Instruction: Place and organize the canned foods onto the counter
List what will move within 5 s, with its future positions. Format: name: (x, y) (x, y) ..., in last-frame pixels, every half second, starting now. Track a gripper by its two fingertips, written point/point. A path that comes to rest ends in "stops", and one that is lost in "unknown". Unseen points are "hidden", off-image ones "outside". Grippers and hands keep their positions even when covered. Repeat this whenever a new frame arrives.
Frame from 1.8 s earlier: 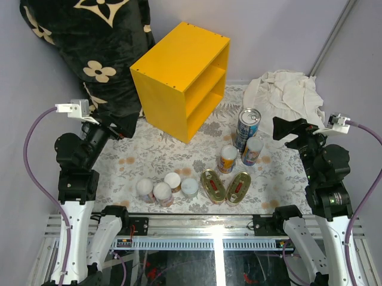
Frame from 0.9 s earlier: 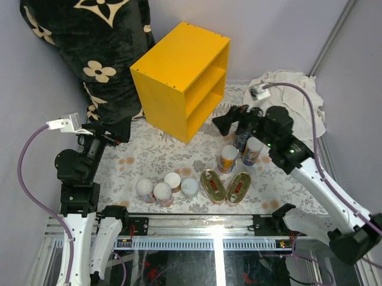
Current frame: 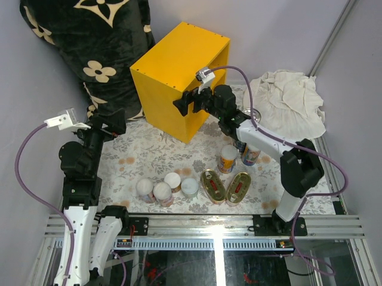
yellow shelf cabinet: (181, 82) (181, 82) (183, 89) (183, 98) (183, 104) stops
robot's left gripper: (105, 115)/(123, 108) (102, 115)/(120, 108) (101, 118)/(119, 109) (100, 121)/(117, 112) (102, 124)/(121, 115) (111, 122)/(131, 117) (119, 122)/(138, 121) (123, 123)/(142, 123) (124, 124)/(143, 124) (126, 124)/(145, 124) (128, 124)/(146, 125)
robot's right gripper: (174, 102)/(190, 92) (172, 100)/(173, 98) (181, 111)/(183, 108) (187, 125)/(188, 122) (189, 150)/(197, 131) (236, 127)/(258, 122) (244, 128)/(267, 126) (239, 119)/(261, 116) (238, 116)/(260, 113) (237, 116)/(259, 113) (239, 113)/(261, 110)

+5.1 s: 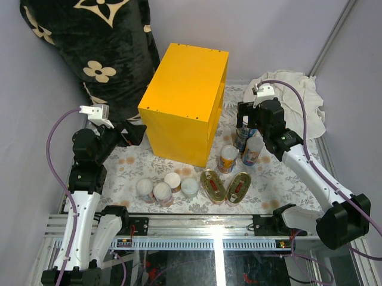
blue soup can: (248, 123) (248, 123) (248, 123) (248, 123) (248, 123) (248, 123) (248, 123) (248, 123) (250, 107) (240, 89) (219, 69)
robot's right gripper: (238, 115)/(260, 112) (239, 115)/(261, 112) (239, 115)/(261, 111) (240, 115)/(263, 111) (240, 115)/(262, 111) (239, 121)/(260, 117) (239, 125)/(260, 122) (239, 124)/(259, 122) (241, 111)/(261, 107) (232, 91)/(252, 84) (213, 72)/(231, 62)

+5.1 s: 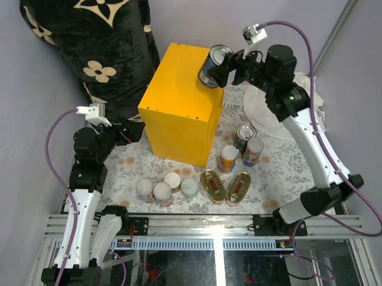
blue soup can: (215, 66) (196, 67) (194, 68) (192, 65) (182, 53) (178, 46) stops
robot's left gripper: (127, 125)/(144, 122) (114, 103)/(130, 96) (132, 57)/(149, 54) (144, 43)/(161, 43) (153, 61)/(163, 61) (153, 69)/(162, 69) (155, 74)/(164, 74) (160, 76)/(169, 77) (159, 79)/(169, 81) (157, 77)/(176, 81) (157, 71)/(177, 79)
robot's right gripper: (209, 70)/(227, 61) (189, 71)/(204, 60) (189, 78)/(206, 67) (196, 82)/(207, 75) (188, 69)/(198, 65) (186, 61)/(197, 58) (191, 59)/(207, 56) (226, 61)/(240, 67) (217, 75)/(222, 81) (217, 78)/(217, 79) (217, 79)/(218, 81)

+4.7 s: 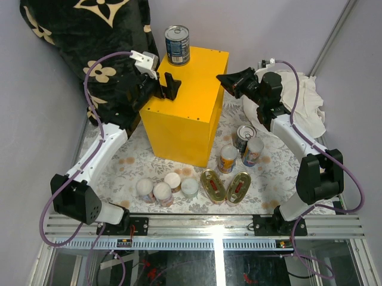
robot's left gripper: (158, 73)/(178, 79) (157, 73)/(176, 80) (156, 78)/(174, 83) (143, 86)/(155, 81) (149, 90)/(156, 87) (149, 98)/(156, 95) (139, 93)/(153, 87) (118, 95)/(137, 88) (111, 102)/(131, 96) (120, 104)/(139, 99) (120, 101)/(139, 97)
robot's right gripper: (217, 78)/(217, 79) (218, 80)/(218, 82) (217, 79)/(218, 81) (216, 79)/(217, 80) (215, 78)/(216, 79) (212, 75)/(213, 77) (211, 80)/(215, 86) (244, 99)/(256, 103) (256, 135)/(274, 142) (246, 149)/(266, 151) (246, 147)/(261, 149)

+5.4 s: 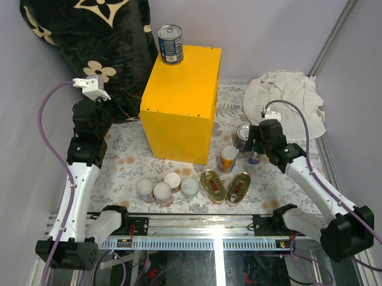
tall illustrated can with plastic lid: (257, 148) (249, 75) (209, 69) (190, 72) (188, 68) (183, 64) (179, 59) (172, 55) (168, 54) stops
robot's right gripper: (249, 144)/(266, 145) (251, 64)/(271, 64) (201, 59)/(218, 54) (179, 69)/(197, 58) (186, 93)/(205, 80) (192, 82)/(206, 73) (180, 74)/(191, 67) (172, 70)/(182, 63) (170, 71)/(180, 64) (168, 73)/(177, 65) (170, 80)/(184, 70)

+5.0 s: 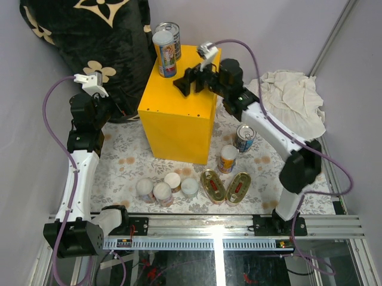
blue soup can: (244, 138) (244, 138) (244, 138) (244, 138) (244, 137) (245, 133) (245, 129) (245, 128) (243, 128) (243, 124) (243, 116)
robot's right gripper: (174, 81)/(188, 71) (248, 89)/(271, 92) (249, 138)/(270, 142) (240, 148)/(261, 149) (240, 145)/(260, 146) (239, 135)/(257, 136) (238, 128)/(256, 128) (236, 126)/(255, 123) (235, 125)/(253, 122) (234, 123)/(252, 120) (235, 115)/(255, 111)

